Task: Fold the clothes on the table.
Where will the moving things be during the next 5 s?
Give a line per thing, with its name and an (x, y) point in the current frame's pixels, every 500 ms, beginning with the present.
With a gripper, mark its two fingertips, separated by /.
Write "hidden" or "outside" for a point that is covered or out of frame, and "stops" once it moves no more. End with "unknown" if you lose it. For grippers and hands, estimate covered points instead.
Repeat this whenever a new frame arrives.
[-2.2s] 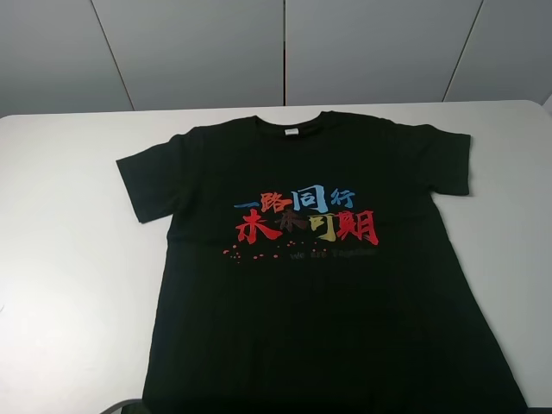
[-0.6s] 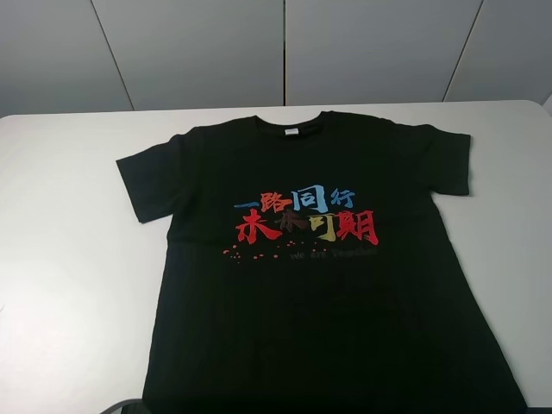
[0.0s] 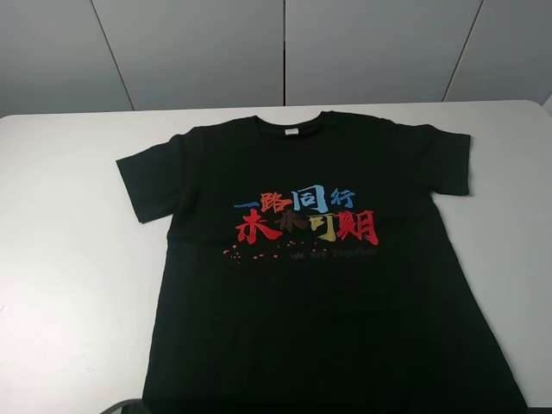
left gripper: outside outside outside (86, 202)/(92, 192) (164, 227)/(169, 214) (183, 250)/(187, 232) (182, 268)/(186, 245) (179, 262)/(182, 248) (176, 255)/(178, 249) stops
right gripper: outside outside outside (447, 148)/(441, 137) (434, 163)/(427, 153) (430, 167)/(423, 156) (429, 166)/(423, 156) (430, 167)/(424, 157) (428, 184)/(422, 173) (420, 219)/(414, 205) (412, 234)/(407, 217)

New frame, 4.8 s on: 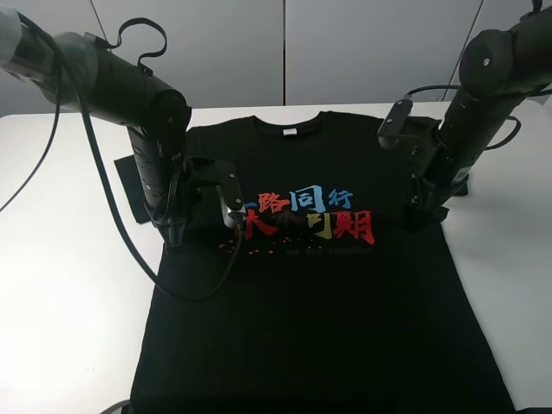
black printed T-shirt: (310, 263) (309, 263) (309, 263) (308, 262) (307, 260) (310, 206) (314, 135) (319, 87) (327, 132) (314, 186) (303, 213)
left gripper: (175, 254)/(177, 248) (175, 254)/(177, 248) (175, 254)/(177, 248) (182, 246)/(184, 240) (192, 235)/(194, 229) (195, 173)/(198, 167) (196, 94)/(200, 89) (195, 43)/(199, 38) (181, 104)/(186, 98) (144, 167)/(150, 161) (127, 221)/(133, 213)
right gripper: (411, 232)/(406, 216) (414, 237)/(408, 218) (415, 236)/(411, 225) (417, 226)/(414, 218) (420, 213)/(417, 206) (431, 163)/(427, 157) (445, 101)/(441, 95) (458, 60)/(453, 54) (468, 99)/(463, 93) (451, 178)/(447, 170) (446, 214)/(442, 206)

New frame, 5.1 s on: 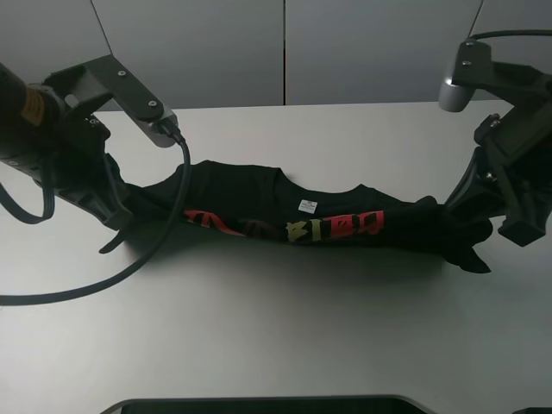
black printed T-shirt: (302, 216) (302, 192) (298, 201) (304, 210) stops
left gripper: (125, 229)/(131, 221) (149, 187)/(154, 179) (176, 172)/(182, 165) (170, 157)/(185, 149) (135, 144)/(173, 150) (129, 163)/(174, 169) (132, 180)/(173, 183) (135, 185)/(174, 186) stops
right gripper: (446, 218)/(442, 210) (436, 168)/(431, 161) (410, 196)/(405, 188) (426, 196)/(402, 192) (462, 202)/(410, 204) (468, 215)/(412, 211) (463, 218)/(407, 214) (453, 228)/(400, 221) (441, 237)/(395, 227) (423, 233)/(396, 227) (409, 226)/(398, 223)

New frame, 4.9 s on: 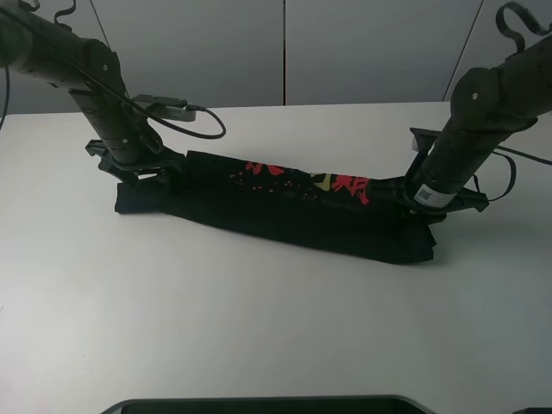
black printed T-shirt: (300, 210) (302, 206) (280, 185) (267, 176) (261, 172) (248, 174) (227, 183) (217, 189) stops
left gripper: (135, 185)/(174, 186) (135, 185)/(173, 186) (133, 185)/(173, 187) (133, 186)/(174, 188) (142, 154)/(186, 160) (142, 117)/(187, 123) (144, 114)/(188, 119) (144, 113)/(189, 118) (145, 115)/(190, 121) (125, 94)/(171, 103) (49, 103)/(111, 115)
right gripper: (408, 229)/(397, 226) (416, 210)/(406, 208) (367, 148)/(358, 143) (333, 130)/(326, 125) (318, 122)/(311, 116) (291, 129)/(284, 124) (239, 160)/(233, 154) (227, 175)/(193, 152) (277, 155)/(225, 152) (349, 131)/(313, 136) (433, 159)/(418, 146)

